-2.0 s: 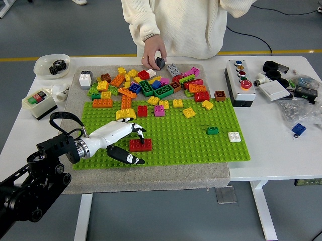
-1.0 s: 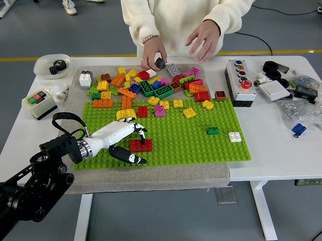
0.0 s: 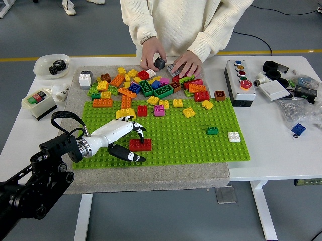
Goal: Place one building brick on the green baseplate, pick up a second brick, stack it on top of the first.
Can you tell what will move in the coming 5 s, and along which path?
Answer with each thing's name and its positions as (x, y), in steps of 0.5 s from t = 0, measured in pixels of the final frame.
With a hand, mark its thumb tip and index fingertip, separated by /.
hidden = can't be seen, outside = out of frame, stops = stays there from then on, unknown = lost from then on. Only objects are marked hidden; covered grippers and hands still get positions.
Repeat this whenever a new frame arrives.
small red square brick: (142, 111) (142, 111) (142, 111) (142, 111) (142, 111) (142, 111) (142, 111) (141, 110) (119, 129) stops
dark grey sloped brick: (159, 63) (159, 63) (159, 63) (159, 63) (159, 63) (162, 71) (161, 68) stops
white and black robot hand: (146, 160)/(143, 143) (145, 162)/(144, 143) (144, 157)/(142, 138) (144, 141)/(141, 122) (140, 131)/(136, 112) (125, 122)/(124, 99) (113, 118)/(117, 90) (107, 114)/(114, 83) (104, 107)/(109, 73) (101, 102)/(105, 73) (101, 102)/(105, 77)
human hand on the left: (166, 62)/(158, 70) (166, 62)/(159, 71) (166, 62)/(159, 70) (166, 62)/(159, 70) (166, 62)/(159, 70) (171, 57)/(156, 66) (129, 104)/(120, 115) (140, 104)/(138, 114) (131, 107)/(126, 117) (156, 77)/(152, 85) (169, 62)/(166, 70)

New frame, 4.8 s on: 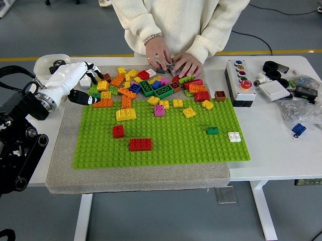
white and black robot hand: (100, 100)/(103, 78) (103, 106)/(108, 77) (104, 110)/(111, 78) (104, 109)/(111, 85) (106, 116)/(113, 97) (109, 133)/(119, 110) (112, 138)/(123, 113) (115, 140)/(125, 115) (118, 138)/(126, 113) (119, 138)/(126, 114) (118, 140)/(125, 118)
human hand on the left: (170, 62)/(166, 70) (167, 61)/(166, 70) (165, 60)/(165, 70) (166, 60)/(164, 70) (167, 62)/(165, 71) (167, 63)/(165, 71) (167, 63)/(165, 71) (167, 63)/(165, 71) (168, 63)/(165, 71) (167, 63)/(165, 71) (164, 58)/(163, 67)

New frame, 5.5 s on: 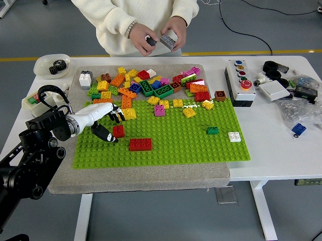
small red square brick: (118, 132) (118, 132) (118, 132) (118, 132) (118, 132) (118, 132) (119, 132) (118, 131) (117, 129) (116, 128) (115, 126)
dark grey sloped brick: (151, 41) (151, 29) (154, 28) (147, 32) (148, 33) (146, 34) (145, 36) (145, 34) (145, 36) (146, 39) (145, 29)
light grey long brick: (169, 42) (162, 30) (159, 26) (160, 24) (160, 28) (158, 34) (158, 35) (158, 32) (158, 35) (158, 39) (154, 32)
white and black robot hand: (118, 141)/(124, 120) (119, 140)/(123, 121) (120, 142)/(124, 123) (120, 141)/(124, 124) (120, 139)/(124, 124) (120, 139)/(124, 124) (120, 139)/(125, 124) (120, 139)/(124, 122) (119, 137)/(123, 120) (118, 136)/(122, 118) (116, 133)/(122, 116)
human hand on the left: (157, 40)/(154, 48) (160, 23)/(154, 35) (160, 26)/(158, 34) (155, 31)/(154, 37) (156, 30)/(157, 37) (155, 31)/(157, 40) (153, 33)/(156, 40) (153, 31)/(154, 39) (153, 33)/(156, 42) (152, 34)/(154, 43) (153, 23)/(151, 38)
human hand on the right: (162, 34)/(173, 50) (156, 21)/(167, 37) (154, 20)/(162, 36) (153, 18)/(163, 32) (155, 21)/(165, 33) (160, 29)/(166, 36) (162, 29)/(164, 37) (161, 26)/(161, 35) (161, 29)/(163, 38) (167, 36)/(161, 44) (158, 22)/(160, 37)

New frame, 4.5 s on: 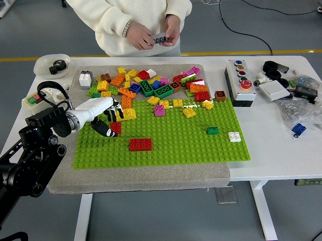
small red square brick: (116, 128) (115, 126) (115, 124) (120, 127) (126, 130) (133, 134) (137, 136) (138, 139) (139, 140) stops
dark grey sloped brick: (146, 39) (145, 29) (144, 32) (149, 36) (151, 39) (147, 36) (143, 35) (153, 45) (159, 57) (160, 61) (159, 61)
light grey long brick: (158, 39) (154, 32) (156, 32) (159, 39) (158, 43) (155, 38) (154, 34) (166, 47) (171, 63) (171, 67) (171, 67)
white and black robot hand: (118, 136)/(122, 118) (116, 133)/(122, 116) (117, 132)/(123, 114) (122, 135)/(128, 117) (128, 138)/(134, 121) (135, 141)/(140, 124) (139, 144)/(145, 126) (139, 147)/(145, 130) (140, 147)/(146, 130) stops
human hand on the left: (152, 34)/(154, 43) (153, 23)/(151, 38) (152, 25)/(150, 35) (156, 33)/(157, 39) (157, 36)/(160, 41) (153, 33)/(154, 41) (150, 33)/(148, 42) (160, 44)/(158, 52) (166, 60)/(162, 67) (167, 64)/(162, 70) (167, 65)/(162, 71)
human hand on the right: (167, 36)/(161, 44) (158, 22)/(160, 37) (167, 22)/(171, 32) (144, 16)/(151, 23) (147, 23)/(152, 27) (152, 28)/(154, 35) (151, 30)/(151, 40) (168, 42)/(174, 50) (172, 58)/(179, 66) (172, 62)/(180, 70) (172, 62)/(181, 70)

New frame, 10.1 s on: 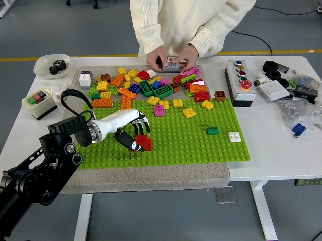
dark grey sloped brick: (159, 61) (159, 61) (159, 61) (159, 61) (160, 61) (161, 60) (161, 55) (165, 57) (167, 60) (167, 62) (169, 64)
white and black robot hand: (145, 150)/(149, 133) (147, 148)/(150, 131) (148, 144)/(151, 125) (148, 141)/(149, 122) (150, 136)/(146, 119) (150, 140)/(147, 122) (151, 145)/(147, 127) (151, 150)/(148, 131) (150, 155)/(146, 135) (148, 157)/(145, 137) (147, 159)/(144, 139)
human hand on the left: (167, 65)/(162, 71) (167, 65)/(162, 71) (167, 65)/(162, 71) (166, 66)/(162, 71) (165, 66)/(162, 71) (160, 67)/(162, 70) (165, 54)/(158, 62) (163, 54)/(164, 63) (169, 54)/(164, 63) (170, 58)/(163, 66) (172, 61)/(165, 68)

